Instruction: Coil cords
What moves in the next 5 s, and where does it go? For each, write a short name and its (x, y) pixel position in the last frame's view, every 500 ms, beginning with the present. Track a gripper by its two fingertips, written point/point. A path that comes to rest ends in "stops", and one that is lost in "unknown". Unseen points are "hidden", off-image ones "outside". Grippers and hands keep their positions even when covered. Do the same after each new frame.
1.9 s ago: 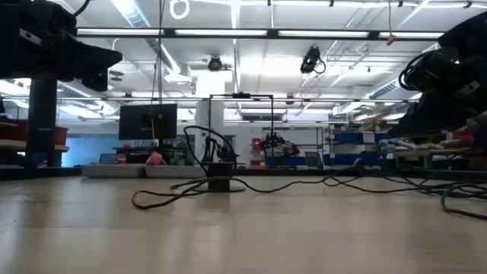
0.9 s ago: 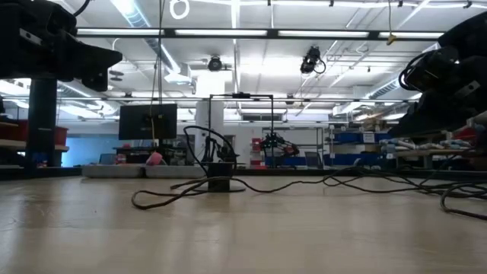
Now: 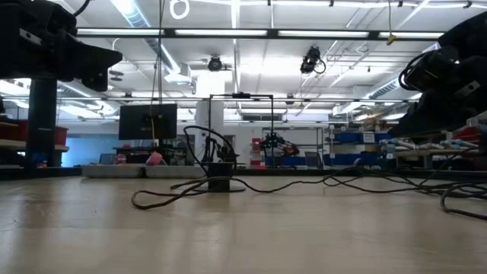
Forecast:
robot's right gripper: (390, 136)/(390, 136) (390, 136)/(390, 136) (390, 136)/(390, 136) (390, 136)/(390, 136) (390, 136)/(390, 136) (390, 136)/(390, 136) (390, 136)/(390, 136) (384, 126)/(384, 126) (375, 125)/(375, 125) (347, 90)/(347, 90) (330, 94)/(330, 94)

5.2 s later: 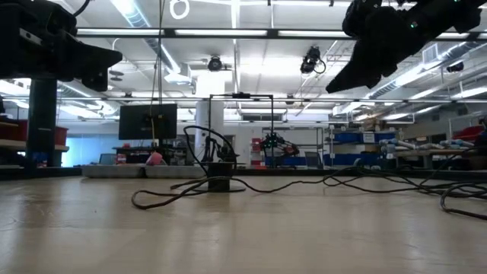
robot's right gripper: (326, 89)/(326, 89) (308, 123)/(310, 126) (266, 137)/(273, 153) (232, 157)/(241, 173) (232, 159)/(238, 170) (232, 160)/(233, 160) (232, 158)/(233, 159) (232, 156)/(237, 165) (233, 157)/(241, 172) (232, 154)/(241, 170) (235, 159)/(245, 176)

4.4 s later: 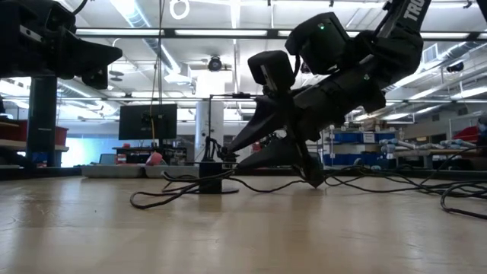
robot's left gripper: (120, 53)/(119, 52) (120, 53)/(119, 52) (120, 53)/(119, 52) (120, 53)/(119, 52) (120, 53)/(119, 52) (120, 50)/(119, 50) (113, 3)/(112, 2) outside (120, 10)/outside (135, 34)/(129, 17) (162, 86)/(164, 70)
robot's right gripper: (232, 154)/(241, 170) (233, 154)/(242, 171) (235, 160)/(243, 174) (236, 163)/(242, 171) (227, 143)/(232, 154) (222, 140)/(226, 149) (224, 140)/(227, 149) (224, 140)/(227, 149) (224, 140)/(226, 149) (239, 102)/(241, 110) (272, 126)/(275, 131)

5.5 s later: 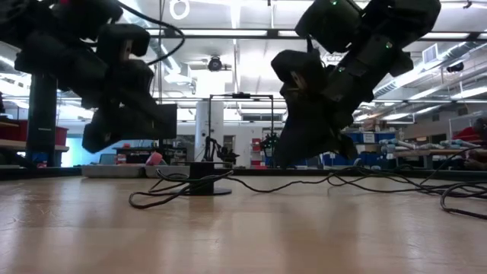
black spool with white labels: (202, 179) (202, 178) (202, 176) (199, 174) (187, 166) (218, 157) (256, 75) (248, 86) (244, 76) (237, 67) (236, 66)
robot's left gripper: (159, 138)/(165, 123) (163, 164)/(170, 149) (169, 174)/(177, 159) (173, 170)/(180, 155) (186, 156)/(192, 139) (204, 113)/(206, 95) (206, 63)/(206, 46) (214, 86)/(216, 77) (213, 83)/(213, 72) (216, 80)/(215, 70) (217, 76)/(217, 66)
robot's right gripper: (275, 157)/(281, 164) (261, 139)/(272, 154) (249, 145)/(262, 162) (221, 148)/(231, 166) (204, 146)/(206, 147) (233, 136)/(233, 136) (269, 60)/(269, 60) (259, 76)/(259, 76) (262, 67)/(262, 67) (254, 52)/(254, 52) (256, 59)/(256, 59)

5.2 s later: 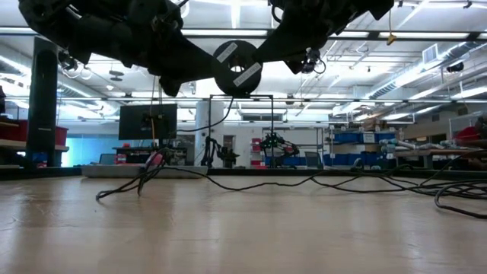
black spool with white labels: (237, 68) (234, 64) (231, 60) (231, 59) (233, 59) (232, 61) (208, 88) (191, 109) (183, 118) (179, 124) (181, 124)
robot's left gripper: (219, 72)/(218, 62) (220, 66)/(219, 57) (217, 71)/(214, 62) (222, 58)/(218, 48) (227, 64)/(224, 57) (227, 61)/(227, 61) (196, 90)/(196, 90) (179, 111)/(179, 111) (173, 119)/(173, 119) (169, 121)/(170, 121) (174, 119)/(174, 119)
robot's right gripper: (256, 59)/(256, 59) (257, 61)/(257, 61) (251, 53)/(251, 53) (247, 45)/(247, 45) (249, 48)/(249, 48) (248, 48)/(248, 50) (269, 60)/(269, 63) (232, 63)/(233, 66) (200, 66)/(201, 68) (201, 73)/(203, 75) (213, 98)/(213, 98)

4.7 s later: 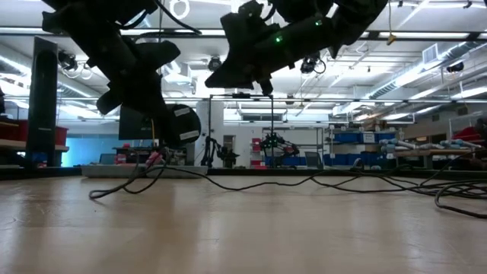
black spool with white labels: (180, 125) (182, 123) (201, 99) (238, 51) (250, 50) (254, 53) (256, 57) (246, 71) (238, 56) (237, 47) (237, 41)
long black cord: (301, 182) (301, 182) (302, 181) (307, 181) (312, 181) stops
robot's left gripper: (171, 121)/(171, 121) (174, 119)/(174, 119) (188, 104)/(188, 104) (228, 50)/(228, 50) (244, 64)/(244, 64) (247, 58)/(247, 58) (247, 56)/(247, 56) (239, 75)/(239, 75) (225, 55)/(225, 55) (226, 51)/(226, 51) (226, 45)/(226, 45)
robot's right gripper: (207, 86)/(208, 87) (214, 101)/(215, 101) (255, 113)/(256, 113) (285, 111)/(285, 112) (251, 131)/(253, 131) (246, 134)/(248, 135) (246, 134)/(248, 135) (246, 134)/(248, 135) (246, 134)/(248, 135) (238, 118)/(239, 120) (213, 105)/(221, 111)

